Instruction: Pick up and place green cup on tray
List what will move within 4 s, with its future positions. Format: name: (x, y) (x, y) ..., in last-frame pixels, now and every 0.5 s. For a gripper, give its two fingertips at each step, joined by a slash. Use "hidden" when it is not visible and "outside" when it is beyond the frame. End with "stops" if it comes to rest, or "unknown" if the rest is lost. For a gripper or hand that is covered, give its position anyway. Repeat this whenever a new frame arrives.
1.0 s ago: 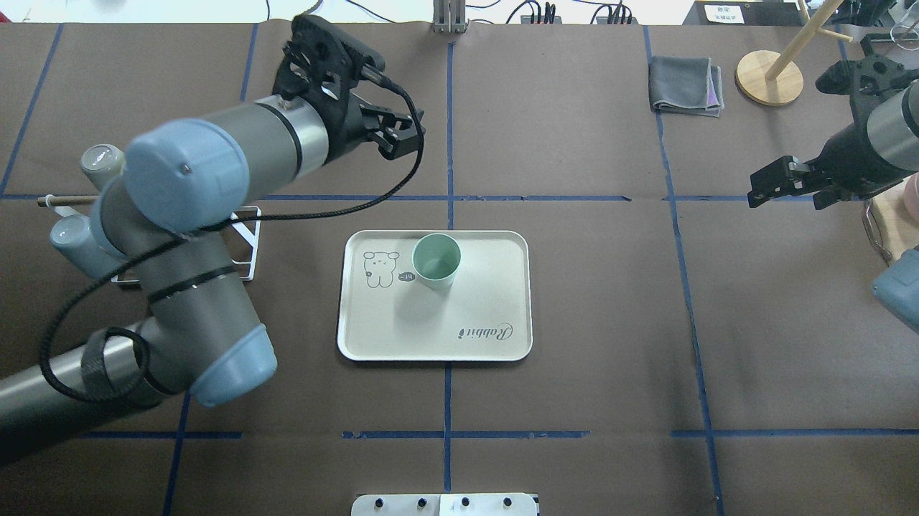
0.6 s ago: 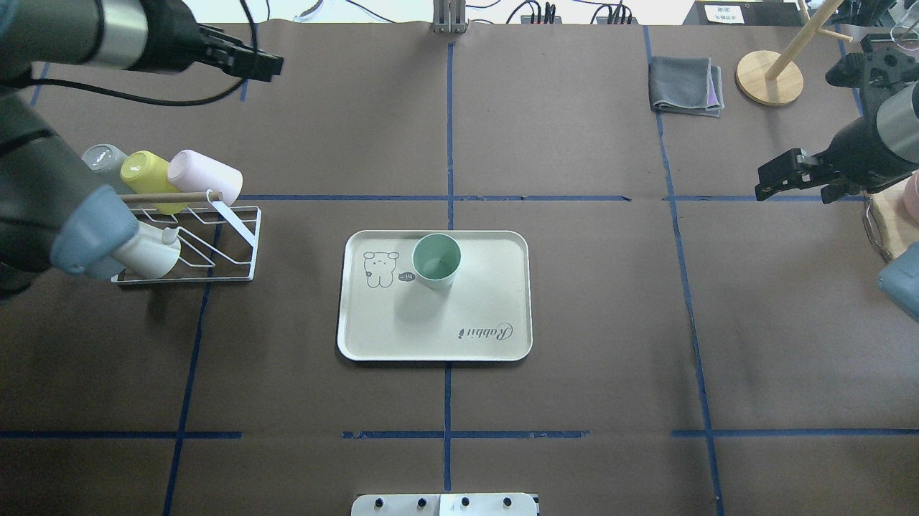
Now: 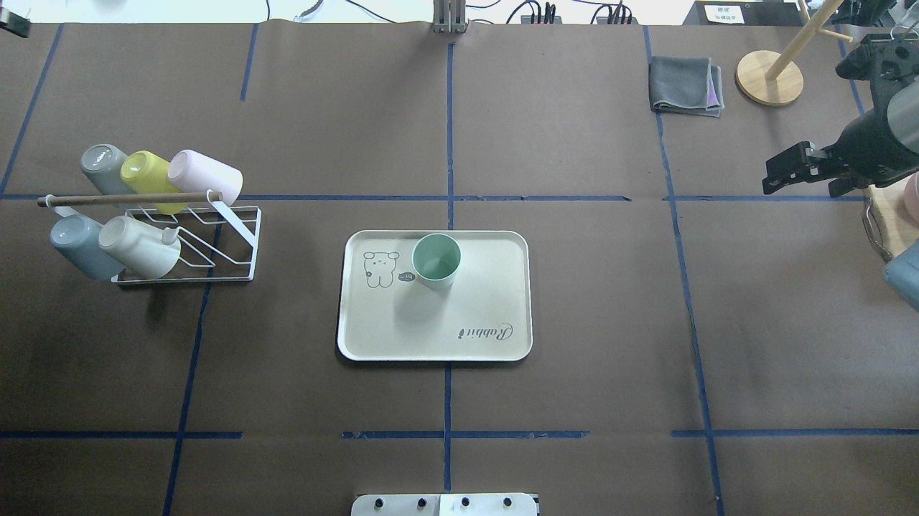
robot's left gripper: outside/(16, 32) outside outside outside outside outside outside stops
robot's right gripper: (767, 188)/(829, 190) (794, 179)/(856, 179) (903, 172)/outside outside outside outside stops

